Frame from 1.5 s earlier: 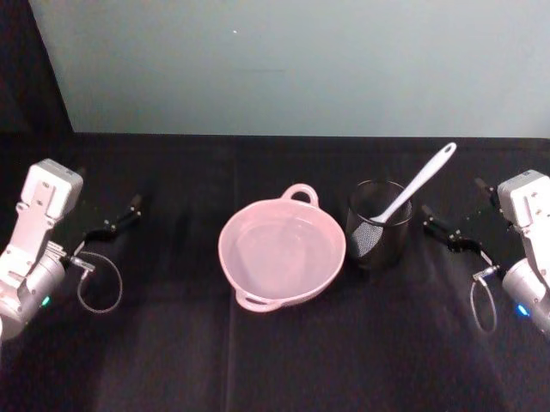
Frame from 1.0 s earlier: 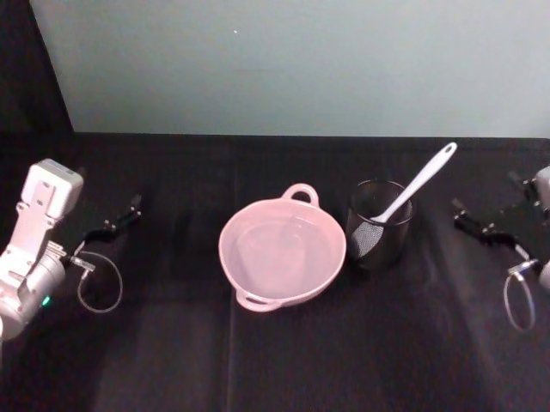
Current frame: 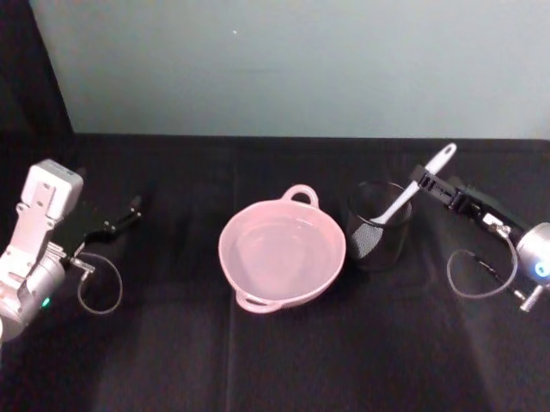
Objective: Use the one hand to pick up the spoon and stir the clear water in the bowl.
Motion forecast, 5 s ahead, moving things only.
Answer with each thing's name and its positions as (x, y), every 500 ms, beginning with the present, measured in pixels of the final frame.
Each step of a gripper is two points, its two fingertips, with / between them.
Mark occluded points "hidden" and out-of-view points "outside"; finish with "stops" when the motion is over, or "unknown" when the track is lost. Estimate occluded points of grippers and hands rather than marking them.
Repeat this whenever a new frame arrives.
white spatula spoon: (400, 203) (400, 203) (400, 203) (398, 202) (406, 190) (382, 178) (334, 170) (293, 205) (285, 215) (295, 191) (282, 230)
robot's right gripper: (412, 172)/(446, 180) (399, 161)/(432, 170) (402, 163)/(429, 169) (412, 165)/(422, 168) (417, 162)/(422, 162) (436, 94)/(442, 92) (345, 95)/(350, 92) (306, 187)/(311, 182) (259, 199)/(263, 194) (289, 162)/(295, 157) (273, 204)/(278, 199)

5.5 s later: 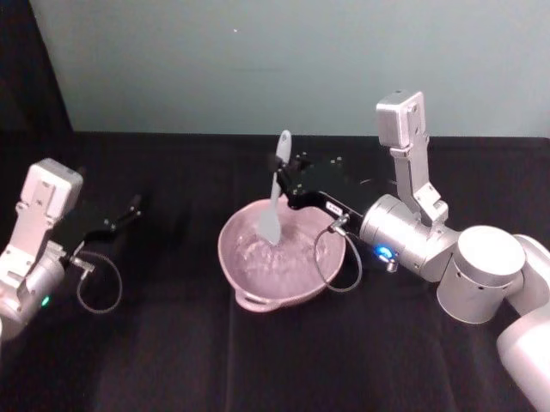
white spatula spoon: (275, 192) (302, 207) (264, 211) (290, 198) (287, 224) (262, 210) (268, 201) (274, 192) (276, 189) (273, 194) (270, 200)
robot's right gripper: (273, 160)/(278, 156) (295, 180)/(301, 176) (241, 192)/(247, 188) (294, 162)/(300, 158) (269, 209)/(275, 204) (261, 169)/(266, 165) (301, 166)/(307, 162) (255, 181)/(260, 176) (294, 154)/(300, 150) (274, 201)/(279, 196) (263, 170)/(269, 166)

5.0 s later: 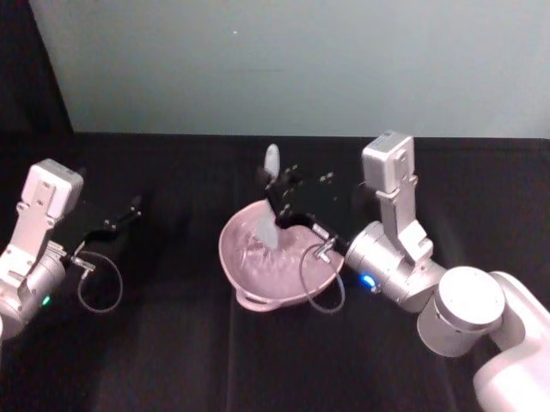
white spatula spoon: (270, 200) (311, 203) (256, 233) (254, 235) (251, 237) (257, 222) (291, 199) (281, 230) (284, 225) (287, 221) (264, 209)
robot's right gripper: (263, 170)/(269, 166) (304, 175)/(310, 171) (248, 203)/(253, 199) (283, 160)/(289, 155) (279, 203)/(285, 198) (241, 191)/(247, 186) (294, 168)/(300, 164) (257, 204)/(262, 199) (276, 164)/(282, 160) (281, 191)/(287, 187) (255, 182)/(261, 178)

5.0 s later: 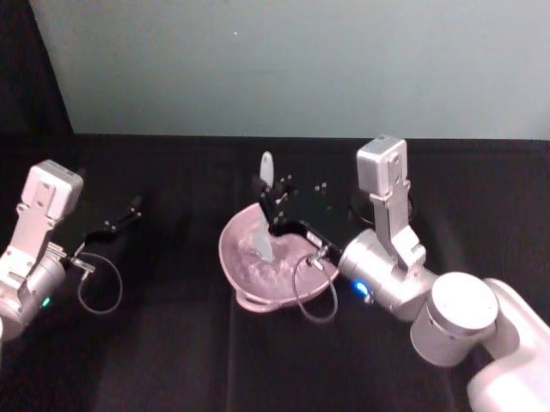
white spatula spoon: (264, 209) (312, 183) (360, 156) (392, 148) (399, 169) (398, 189) (394, 198) stops
robot's right gripper: (255, 182)/(261, 178) (299, 166)/(305, 163) (346, 117)/(352, 115) (434, 95)/(438, 96) (433, 120)/(437, 121) (416, 148)/(420, 149) (412, 155)/(416, 156) (405, 152)/(419, 155) (399, 152)/(429, 153) (419, 170)/(463, 155) (477, 186)/(531, 168)

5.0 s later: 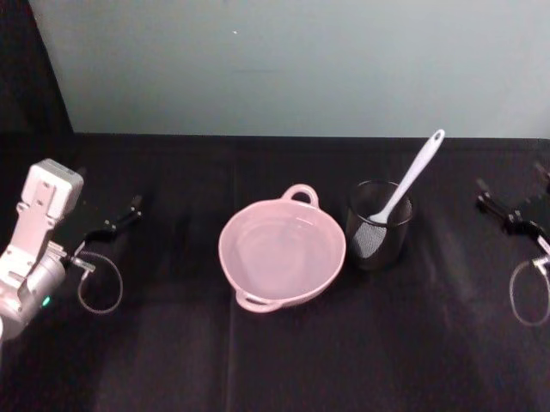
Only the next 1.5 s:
robot's right gripper: (477, 186)/(531, 168) (491, 191)/(548, 179) stops

